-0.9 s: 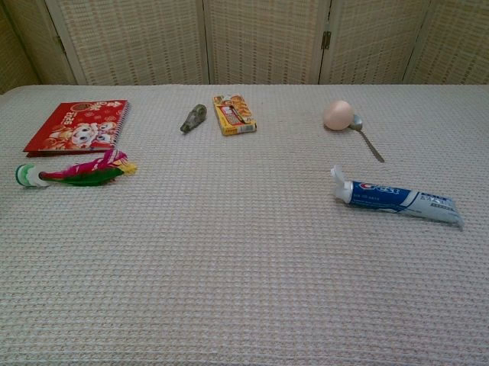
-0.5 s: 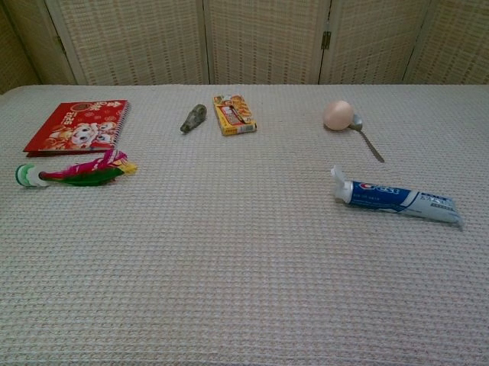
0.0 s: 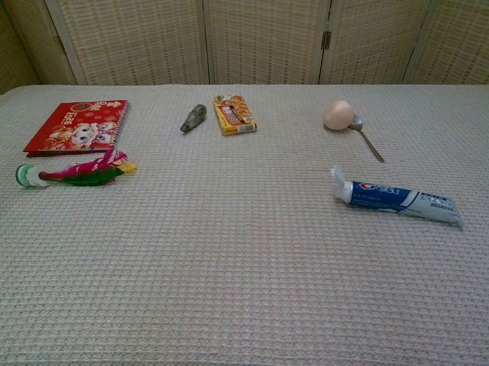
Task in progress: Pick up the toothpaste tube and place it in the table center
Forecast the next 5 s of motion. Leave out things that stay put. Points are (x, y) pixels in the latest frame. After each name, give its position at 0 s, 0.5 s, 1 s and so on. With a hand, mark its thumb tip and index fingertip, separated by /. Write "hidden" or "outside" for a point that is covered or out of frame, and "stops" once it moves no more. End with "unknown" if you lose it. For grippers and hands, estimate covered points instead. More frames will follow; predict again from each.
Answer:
blue and white toothpaste tube: (397, 200) (397, 200) (397, 200) (393, 197) (366, 191) (302, 169) (264, 161) (253, 163) (250, 165) (244, 166) (241, 154)
left robot hand: outside outside outside outside outside (23, 154)/(73, 91) (44, 165)/(114, 114) (67, 184)/(150, 143) (79, 191)/(158, 153) (89, 197)/(167, 160) (77, 204)/(157, 163)
right robot hand: outside (416, 212)/(390, 165) (402, 203)/(382, 175) (391, 206)/(377, 185) (361, 200)/(345, 178) (301, 177)/(281, 158) (265, 169)/(244, 152) (254, 170)/(233, 153) (252, 173)/(232, 156) (246, 173)/(226, 156) (241, 162)/(220, 143)

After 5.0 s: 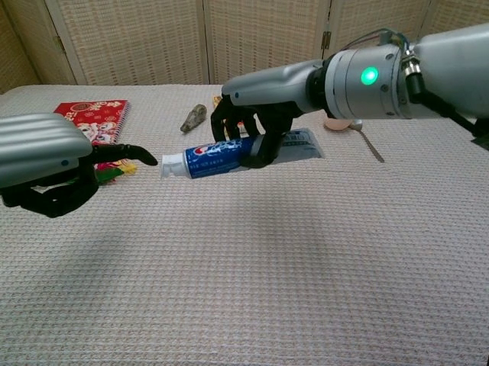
blue and white toothpaste tube: (241, 154) (248, 146) (213, 166) (166, 163) (125, 160) (113, 156) (116, 154) (212, 180) (269, 216) (268, 222) (268, 221)
left robot hand: (77, 204)/(157, 163) (77, 163)/(134, 112) (57, 129)/(89, 47) (51, 60)/(102, 31) (70, 24)/(121, 25) (121, 49)/(164, 39) (121, 48)/(164, 40) (94, 71)/(131, 55) (72, 91)/(101, 69) (25, 130)/(41, 56) outside
right robot hand: (241, 162)/(220, 143) (247, 153)/(228, 130) (215, 176)/(201, 148) (169, 175)/(163, 143) (128, 173)/(127, 140) (114, 168)/(116, 135) (115, 165)/(115, 131) (209, 188)/(198, 163) (280, 208)/(247, 173) (362, 128)/(324, 102) outside

